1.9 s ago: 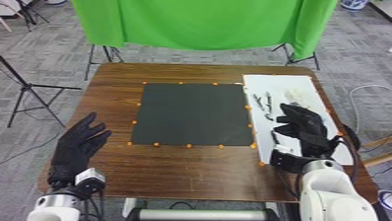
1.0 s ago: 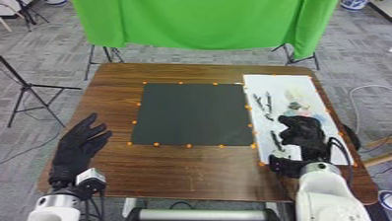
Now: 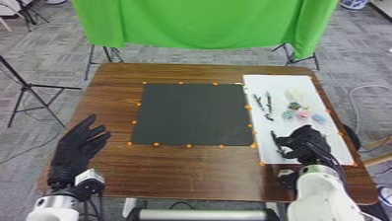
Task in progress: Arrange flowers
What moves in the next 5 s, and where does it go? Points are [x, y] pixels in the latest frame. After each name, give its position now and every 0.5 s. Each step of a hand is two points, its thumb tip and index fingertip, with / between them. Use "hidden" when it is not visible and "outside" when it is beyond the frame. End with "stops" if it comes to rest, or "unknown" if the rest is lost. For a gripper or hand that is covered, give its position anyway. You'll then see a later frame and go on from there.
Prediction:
single leafy green stem: [278, 144] [278, 144] [278, 144] [278, 144] [278, 144] [278, 144] [279, 143] [281, 141] [284, 138] [286, 135] [259, 109]
left robot hand: [110, 134]/[94, 115] [109, 134]/[94, 115] [109, 133]/[93, 114] [109, 133]/[93, 114] [109, 133]/[93, 114] [109, 132]/[93, 114] [109, 132]/[93, 114] [109, 132]/[93, 113] [108, 131]/[93, 113] [108, 131]/[92, 112] [99, 130]/[83, 111]
right robot hand: [285, 156]/[276, 141] [282, 158]/[276, 146] [280, 161]/[276, 151] [276, 160]/[276, 150] [275, 160]/[277, 148] [275, 158]/[277, 146] [275, 156]/[278, 146] [278, 154]/[281, 144] [280, 151]/[283, 141] [283, 149]/[285, 139] [258, 127]/[259, 115]

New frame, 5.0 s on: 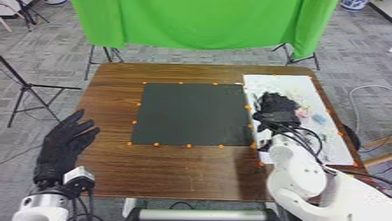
single leafy green stem: [259, 109] hidden hidden hidden hidden [165, 132] stops
left robot hand: [99, 130]/[83, 111] [91, 126]/[74, 107] [100, 110]/[83, 90] [103, 105]/[86, 84] [104, 103]/[87, 82] [104, 105]/[87, 84] [105, 107]/[88, 86] [104, 110]/[88, 90] [105, 109]/[89, 89] [102, 113]/[85, 93] [96, 119]/[79, 100]
right robot hand: [258, 127]/[259, 115] [202, 109]/[202, 95] [173, 124]/[172, 112] [167, 131]/[165, 122] [168, 136]/[166, 127] [162, 141]/[162, 132] [159, 139]/[154, 128] [162, 139]/[159, 123] [162, 140]/[159, 125] [177, 133]/[171, 119] [201, 120]/[189, 107]

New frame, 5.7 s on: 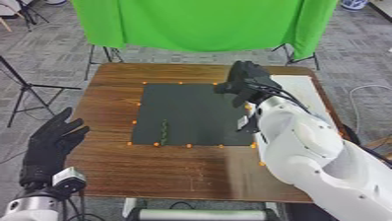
branching green sprig with tufted tips: hidden hidden [316, 144] [320, 147] [320, 147] [320, 147] [321, 146] [323, 142] [325, 138] [316, 133] [265, 120]
right robot hand: [235, 103]/[216, 90] [285, 131]/[268, 120] [318, 148]/[304, 138] [326, 149]/[314, 138] [327, 154]/[315, 145] [327, 160]/[316, 152] [327, 164]/[317, 156] [326, 159]/[319, 150] [324, 154]/[321, 145] [313, 148]/[313, 137] [266, 134]/[265, 124]

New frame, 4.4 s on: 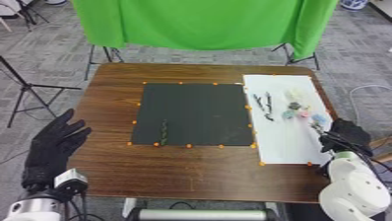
branching green sprig with tufted tips: [326, 135] [275, 123] [224, 110] [192, 106] [191, 116] [189, 126] [189, 130] stops
left robot hand: [90, 130]/[72, 110] [89, 128]/[71, 109] [88, 127]/[70, 107] [89, 125]/[71, 105] [92, 122]/[75, 102] [95, 119]/[79, 99] [97, 119]/[80, 99] [97, 122]/[80, 102] [97, 124]/[80, 104] stops
right robot hand: [323, 150]/[323, 140] [275, 137]/[274, 127] [228, 123]/[226, 113] [198, 119]/[195, 108] [194, 127]/[192, 116] [190, 135]/[188, 124] [199, 134]/[196, 123] [215, 125]/[211, 116] [231, 116]/[225, 109] [241, 115]/[236, 108] [250, 115]/[246, 108]

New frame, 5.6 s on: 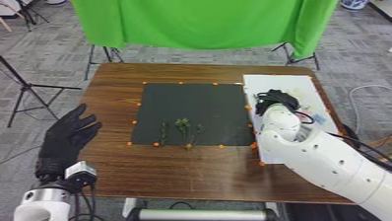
forked dark green stem: [265, 106] [265, 106] hidden hidden hidden hidden hidden [220, 125] [220, 129] stops
right robot hand: [260, 115]/[257, 109] [258, 113]/[256, 107] [261, 109]/[259, 103] [263, 105]/[262, 98] [265, 102]/[264, 94] [266, 98]/[266, 90] [243, 105]/[242, 95] [223, 128]/[221, 118] [220, 139]/[218, 129] stops

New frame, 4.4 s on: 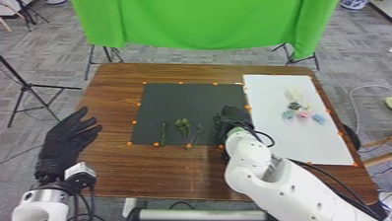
right robot hand: [219, 139]/[218, 129] [219, 139]/[217, 128] [220, 139]/[219, 126] [224, 134]/[215, 121] [249, 127]/[240, 115] [274, 119]/[265, 110] [293, 114]/[285, 107] [290, 120]/[284, 115] [284, 125]/[279, 118] stops

